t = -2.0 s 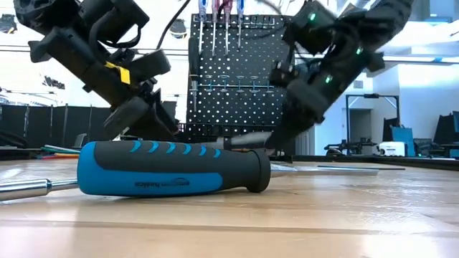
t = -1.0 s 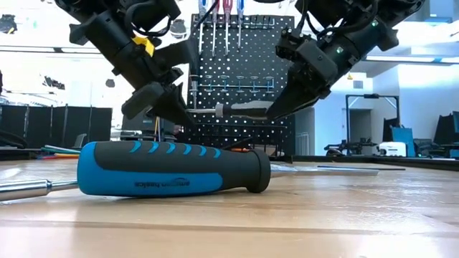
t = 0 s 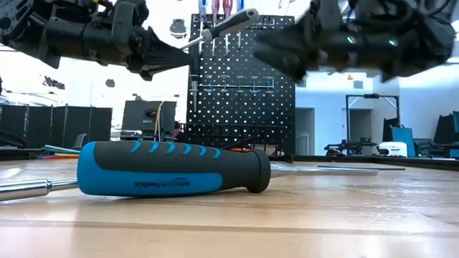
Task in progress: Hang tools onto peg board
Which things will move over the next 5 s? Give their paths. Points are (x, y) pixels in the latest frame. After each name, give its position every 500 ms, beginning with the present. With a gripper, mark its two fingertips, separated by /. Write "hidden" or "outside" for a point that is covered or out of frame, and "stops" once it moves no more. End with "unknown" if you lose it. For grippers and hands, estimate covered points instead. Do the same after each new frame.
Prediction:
gray and black screwdriver: (218, 30) (212, 22) (211, 14) (213, 16) (213, 34) (213, 39) (214, 44) (214, 45) (213, 42) (214, 47) (214, 47)
robot's left gripper: (194, 61)/(194, 61) (193, 54)/(193, 54) (181, 98)/(182, 98) (177, 107)/(178, 108) stops
robot's right gripper: (254, 38)/(253, 54) outside/(218, 4) outside (204, 0)/(209, 2) (205, 15)/(210, 15) (205, 34)/(210, 33) (205, 34)/(209, 34) (207, 33)/(211, 34) (206, 25)/(210, 26) (209, 33)/(213, 34) (210, 33)/(213, 35)

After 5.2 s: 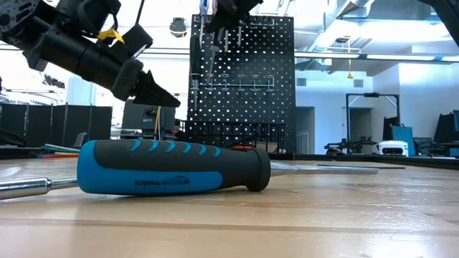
gray and black screwdriver: (214, 47) (211, 70) stops
black screwdriver: hidden hidden hidden hidden hidden hidden hidden hidden (239, 101) (240, 24) (238, 15)
robot's left gripper: (178, 105)/(179, 106) (178, 105)/(179, 105) (178, 106)/(178, 107) (174, 102)/(175, 103) (169, 99)/(169, 100) (170, 97)/(170, 98) (167, 103)/(167, 104) (166, 105)/(166, 106) (172, 97)/(172, 98) (211, 77)/(212, 76) (244, 45)/(249, 40)
robot's right gripper: (209, 32)/(213, 33) (210, 30)/(210, 30) (212, 28)/(214, 28) (221, 24)/(221, 24) (248, 69)/(248, 70) (221, 113)/(222, 113) (195, 141)/(201, 142) (198, 167)/(200, 166) (209, 63)/(212, 67) outside outside

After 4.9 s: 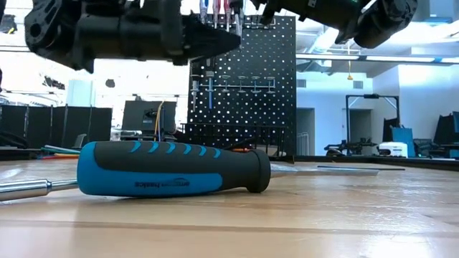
black screwdriver: (237, 14) (240, 16) (239, 25) (228, 58) (225, 56) (229, 36) (228, 34) (227, 40) (226, 55) (225, 68) (225, 73)
robot's left gripper: (237, 47)/(240, 44) (246, 48)/(252, 44) (248, 40)/(248, 40) (224, 86)/(224, 86) (221, 86)/(221, 86) (213, 97)/(215, 99) (187, 130)/(188, 136) (192, 125)/(193, 130) stops
robot's right gripper: outside outside outside (225, 3)/(224, 17) (225, 16)/(225, 21) outside (225, 8)/(229, 10) (226, 21)/(230, 23) (225, 31)/(229, 33) (221, 53)/(227, 54) (223, 44)/(233, 47)

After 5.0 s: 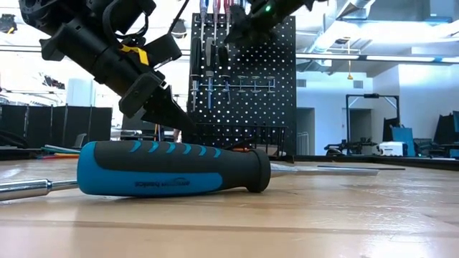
gray and black nut driver: (100, 181) (100, 181) (100, 181) (100, 181) (100, 181) (101, 180) (138, 167) (210, 138) (214, 115) stops
robot's left gripper: (192, 126)/(193, 130) (187, 130)/(188, 136) (193, 124)/(193, 129) (188, 129)/(189, 134) (181, 135)/(180, 143) (155, 144)/(154, 154) (160, 141)/(159, 151) (184, 96)/(183, 105) (188, 111)/(184, 121) (184, 127)/(181, 135) (179, 136)/(179, 137)
robot's right gripper: (224, 41)/(234, 45) (239, 21)/(245, 26) (235, 77)/(231, 88) (192, 97)/(194, 106) (231, 139)/(216, 145) (243, 160)/(224, 161) (230, 186)/(221, 184) (260, 132)/(258, 129) (262, 120)/(260, 116) (261, 119)/(260, 116) (268, 126)/(266, 122)

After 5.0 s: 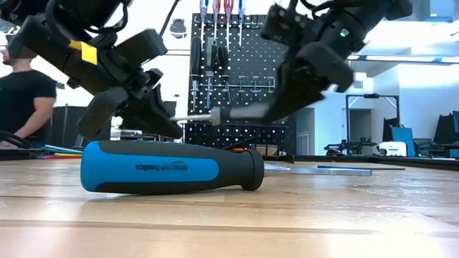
gray and black nut driver: (213, 116) (198, 92) (181, 13) (184, 3) (189, 6) (211, 27) (233, 48) (242, 65) (242, 76) stops
robot's left gripper: (179, 136)/(179, 137) (174, 111)/(174, 111) (171, 45)/(171, 45) (171, 41)/(171, 41) (169, 72)/(169, 71) (162, 102)/(165, 103) (162, 103)/(165, 104) (162, 103)/(165, 104) (162, 103)/(165, 104) (161, 105)/(163, 106) (160, 117)/(161, 121)
robot's right gripper: (268, 126)/(266, 122) (273, 133)/(276, 126) outside/(223, 20) outside outside (258, 0)/(262, 3) (242, 13)/(246, 15) (237, 48)/(242, 49) (241, 31)/(252, 34) (269, 30)/(275, 36) (263, 110)/(267, 116)

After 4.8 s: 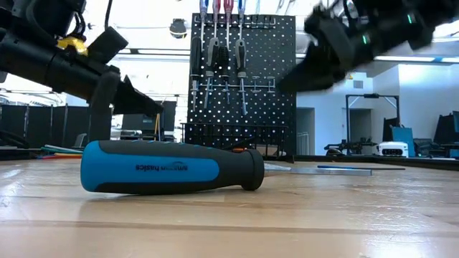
robot's left gripper: (160, 107)/(162, 109) (150, 131)/(150, 137) (148, 133)/(148, 139) (144, 142)/(145, 148) (150, 154)/(151, 163) (155, 160)/(154, 163) (166, 141)/(165, 145) (166, 78)/(166, 84) (166, 69)/(167, 75) (170, 65)/(171, 71) (172, 62)/(173, 68)
robot's right gripper: (275, 88)/(278, 95) (235, 128)/(243, 130) (229, 129)/(235, 127) (248, 120)/(252, 117) (267, 105)/(271, 101) (267, 108)/(271, 103) (245, 132)/(253, 128) (197, 77)/(208, 83) (188, 53)/(193, 66) stops

